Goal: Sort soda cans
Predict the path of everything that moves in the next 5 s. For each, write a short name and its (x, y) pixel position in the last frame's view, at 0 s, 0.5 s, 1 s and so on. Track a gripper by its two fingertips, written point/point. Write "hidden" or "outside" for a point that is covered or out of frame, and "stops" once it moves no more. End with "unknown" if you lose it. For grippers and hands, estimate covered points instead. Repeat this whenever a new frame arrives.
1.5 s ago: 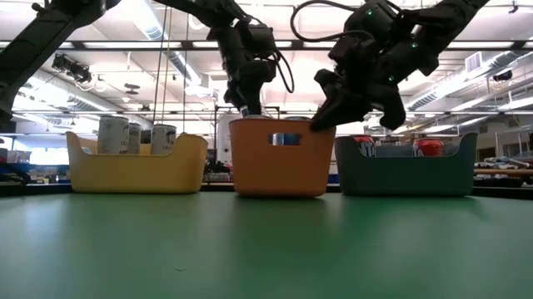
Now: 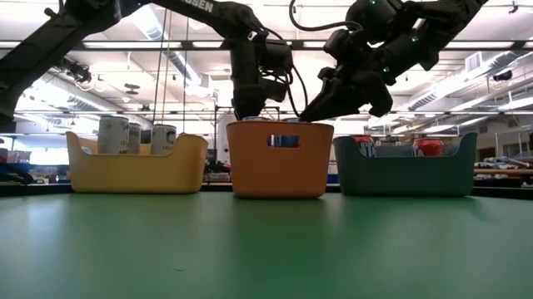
yellow plastic bin: (137, 164) (137, 164) (137, 164) (137, 164) (137, 164) (137, 164) (139, 164) (134, 160) (118, 156) stops
robot's left gripper: (251, 142)/(253, 141) (245, 130)/(245, 131) (225, 92)/(229, 88) (191, 89)/(196, 81) (190, 124)/(198, 124) (188, 140)/(194, 144) (179, 150)/(179, 150) (132, 142)/(132, 142) (80, 132)/(77, 131) (94, 112)/(80, 107) (170, 98)/(177, 96)

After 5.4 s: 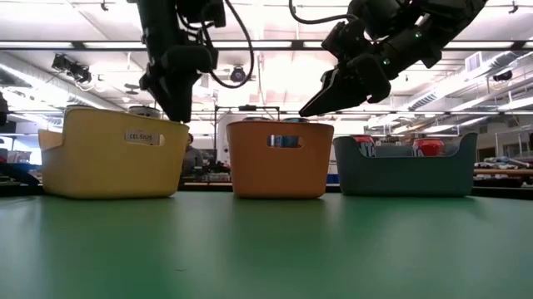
yellow plastic bin: (114, 155) (114, 155) (144, 155) stops
robot's left gripper: (179, 125)/(188, 124) (182, 137)/(182, 137) (178, 135)/(178, 135) (165, 136)/(165, 136) (173, 116)/(171, 116) (128, 58)/(114, 40) outside outside outside outside outside
robot's right gripper: (303, 114)/(300, 114) (303, 114)/(300, 114) (303, 115)/(300, 114) (303, 114)/(300, 114) (303, 114)/(300, 114) (302, 112)/(300, 113) (303, 94)/(300, 100) (307, 87)/(302, 97) stops

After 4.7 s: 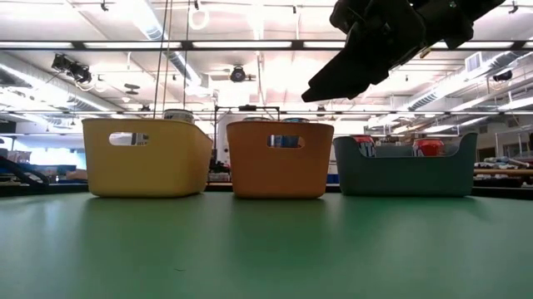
white Celsius can with blue band: hidden hidden hidden hidden hidden (146, 48) (150, 55) (133, 80) (127, 106) (131, 129) (141, 138)
robot's left gripper: outside outside outside outside outside (155, 1)/outside (143, 27)/(158, 11) (122, 57)/(138, 47) (108, 87)/(121, 84) (128, 105)/(140, 104) (136, 114)/(148, 113)
robot's right gripper: (309, 86)/(304, 98) (311, 89)/(306, 100) (311, 89)/(306, 100) (311, 89)/(306, 100) (311, 89)/(306, 100) (312, 91)/(306, 101) (313, 93)/(308, 103) stops

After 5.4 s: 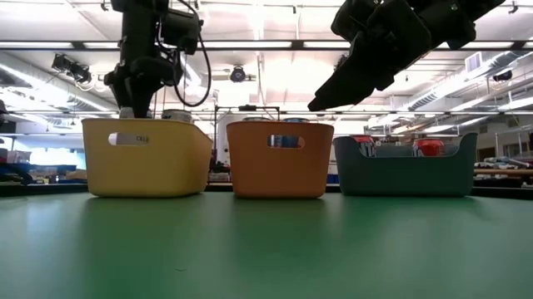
dark green plastic bin: (406, 167) (406, 167) (406, 167) (406, 167) (406, 167) (408, 167) (410, 166) (405, 165) (387, 164) (379, 163) (376, 162)
robot's left gripper: (131, 127)/(141, 127) (124, 124)/(138, 125) (116, 112)/(125, 116) (138, 71)/(147, 66) (159, 22)/outside (160, 32)/(148, 7) (163, 41)/(152, 20) (163, 41)/(152, 20) (163, 41)/(152, 20) (163, 42)/(152, 20) (164, 45)/(154, 24)
robot's right gripper: (316, 97)/(310, 108) (316, 97)/(310, 107) (309, 78)/(303, 89) (369, 100)/(364, 98) (449, 112)/(442, 109) (475, 127)/(461, 125) (478, 141)/(477, 141) (446, 142)/(445, 142) (375, 132)/(375, 132) (334, 144)/(334, 144) (316, 110)/(318, 114)

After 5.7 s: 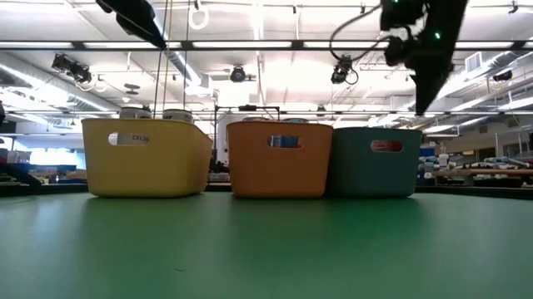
orange plastic bin: (280, 159) (277, 159) (253, 159) (252, 159) (250, 159) (249, 159) (249, 159) (245, 159) stops
dark green plastic bin: (371, 162) (366, 163) (347, 163) (347, 163) (346, 163) (347, 162) (348, 162) (350, 160) (356, 158) stops
silver and blue can: (257, 153) (254, 153) (233, 153) (232, 153) (230, 153) (230, 153) (229, 153) stops
robot's left gripper: (166, 48)/(158, 34) (167, 64)/(167, 64) (160, 53)/(160, 53) (152, 39)/(152, 39) (133, 54)/(133, 54) (132, 49)/(132, 49) (131, 49)/(131, 49) (131, 49)/(131, 49) (132, 49)/(132, 49) (134, 53)/(134, 52) (94, 39)/(85, 31)
robot's right gripper: (418, 113)/(418, 113) (413, 145)/(413, 145) (395, 142)/(395, 142) (379, 105)/(379, 106) (335, 116)/(336, 119) (333, 140)/(334, 139) (335, 139)/(335, 139) (342, 137)/(342, 137) (350, 129)/(350, 129) (338, 130)/(337, 129) (330, 92)/(326, 94)

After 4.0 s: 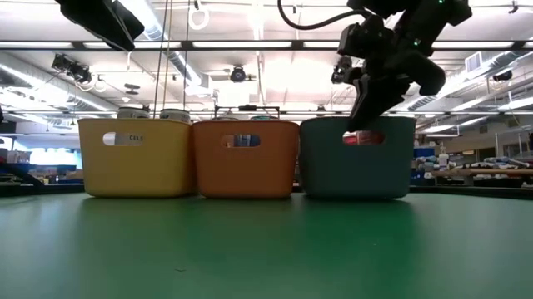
robot's left gripper: (132, 49)/(132, 49) (134, 53)/(134, 52) (94, 39)/(85, 31) outside outside outside outside outside outside (6, 104)/outside (208, 49)/(212, 26)
robot's right gripper: (350, 129)/(350, 129) (338, 130)/(337, 129) (330, 92)/(326, 94) (322, 65)/(317, 75) (322, 49)/(316, 64) (324, 45)/(317, 61) (325, 45)/(317, 61) (325, 46)/(318, 62) (328, 48)/(319, 63) (339, 48)/(336, 50) (378, 30)/(378, 30)

